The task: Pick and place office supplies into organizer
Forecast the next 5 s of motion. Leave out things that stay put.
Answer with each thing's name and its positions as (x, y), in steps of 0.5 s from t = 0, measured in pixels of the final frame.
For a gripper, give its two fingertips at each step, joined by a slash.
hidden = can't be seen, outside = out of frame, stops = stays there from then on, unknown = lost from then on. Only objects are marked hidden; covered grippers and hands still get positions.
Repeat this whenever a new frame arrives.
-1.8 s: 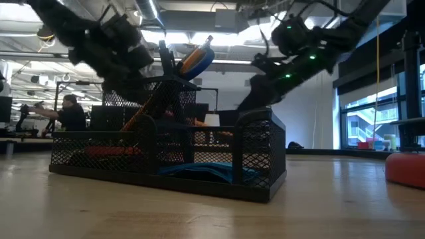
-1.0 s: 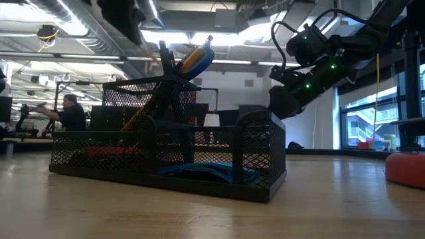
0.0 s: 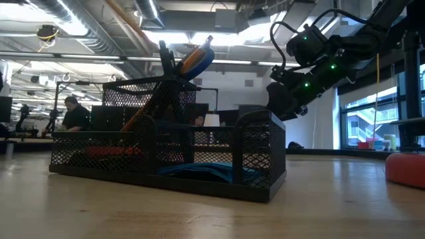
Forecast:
yellow pencil: (127, 20) (121, 51) (124, 73) (141, 80) (151, 85) (159, 96) (157, 101) stops
black mesh desk organizer: (171, 145) (171, 145) (171, 145) (171, 145) (171, 145) (202, 147) (210, 147) stops
robot's left gripper: outside (90, 4)/(89, 4) (98, 24)/(98, 24) (118, 28)/(117, 28) (133, 29)/(133, 29) (129, 52)/(129, 52) (128, 54)/(126, 54) (132, 57)/(119, 51) (149, 24)/(141, 17) (156, 39)/(150, 34) (153, 80)/(148, 76)

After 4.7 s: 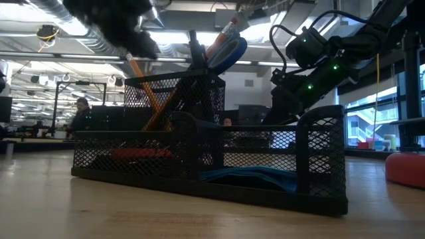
robot's left gripper: (156, 56)/(150, 52) (147, 87)/(143, 85) (130, 77)/(127, 76) (125, 61)/(124, 60) (118, 72)/(118, 72) (116, 78)/(116, 78) stops
robot's right gripper: (260, 127)/(267, 128) (260, 116)/(264, 117) (288, 102)/(292, 106) (299, 89)/(304, 95) (305, 87)/(310, 93) (313, 94)/(321, 99) (319, 84)/(325, 89) (323, 72)/(327, 79) stops

